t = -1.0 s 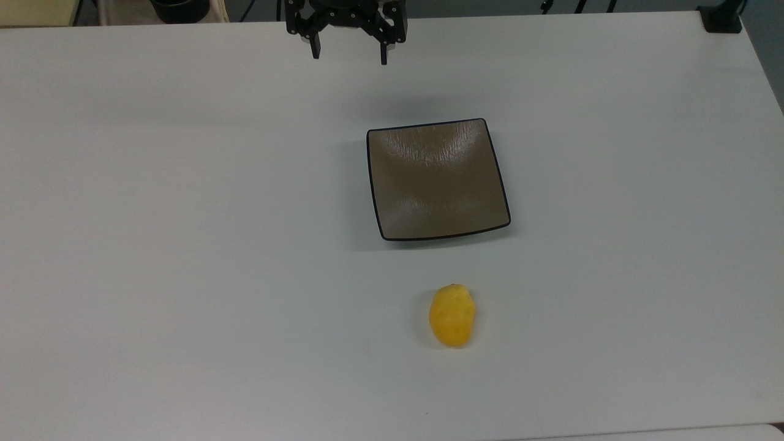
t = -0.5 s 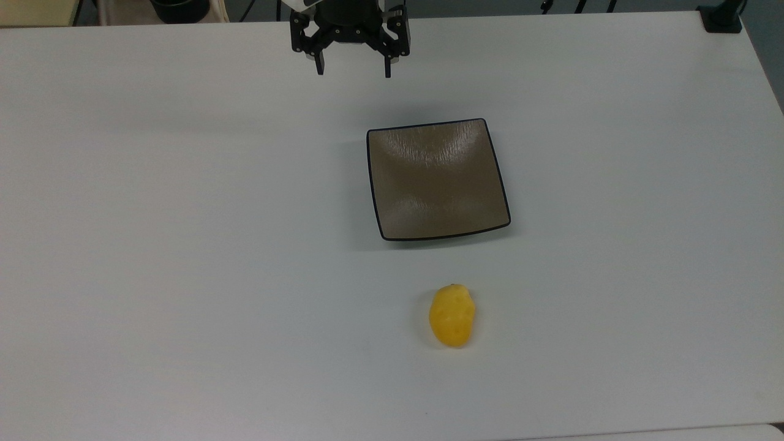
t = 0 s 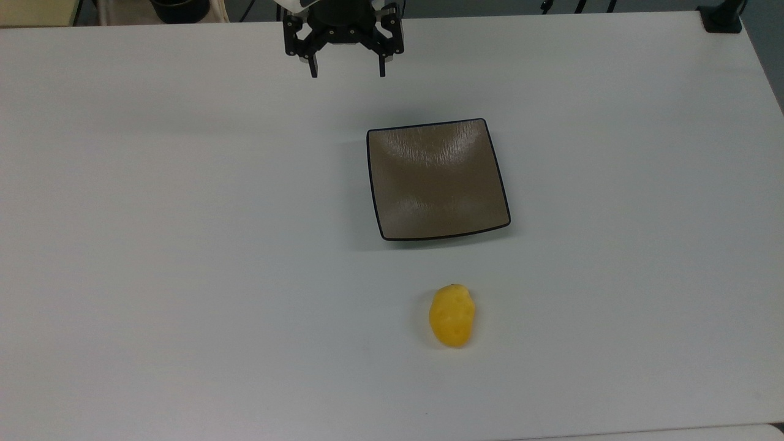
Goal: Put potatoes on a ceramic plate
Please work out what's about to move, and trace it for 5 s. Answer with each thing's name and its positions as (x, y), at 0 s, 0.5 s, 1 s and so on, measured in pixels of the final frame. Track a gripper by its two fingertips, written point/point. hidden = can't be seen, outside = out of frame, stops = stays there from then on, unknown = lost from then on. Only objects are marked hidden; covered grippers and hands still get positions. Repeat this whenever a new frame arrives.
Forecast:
yellow potato: (452, 316) (452, 316) (452, 316) (452, 316) (452, 316) (452, 316) (452, 316) (451, 317) (447, 318) (433, 299) (425, 240)
gripper: (318, 73)/(380, 73) (324, 104)/(386, 103) (343, 191)/(405, 188) (383, 245)/(446, 250) (398, 283)/(458, 294) (405, 294)/(463, 304) (420, 306)/(477, 315) (425, 315)/(473, 322) (428, 318)/(468, 324) (408, 302)/(451, 310) (402, 241)/(446, 248)

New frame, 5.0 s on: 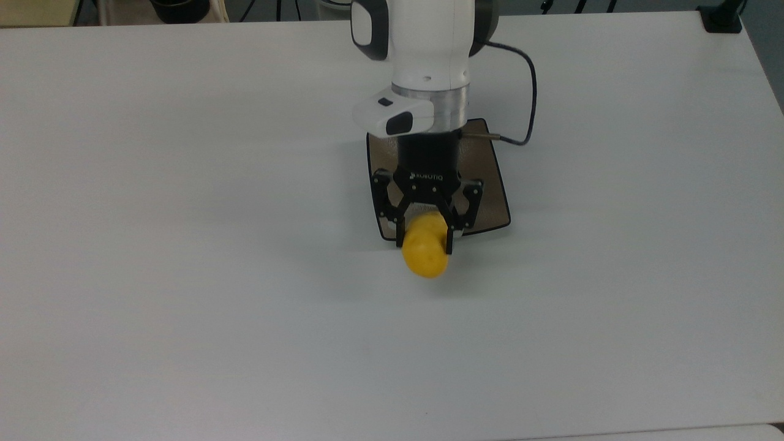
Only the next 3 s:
yellow potato: (426, 244) (417, 203) (434, 172) (442, 173) (440, 179) stops
gripper: (402, 247)/(446, 253) (395, 204)/(436, 211) (387, 193)/(444, 203) (378, 183)/(434, 195) (354, 129)/(411, 133) (326, 85)/(386, 85) (309, 72)/(369, 75)

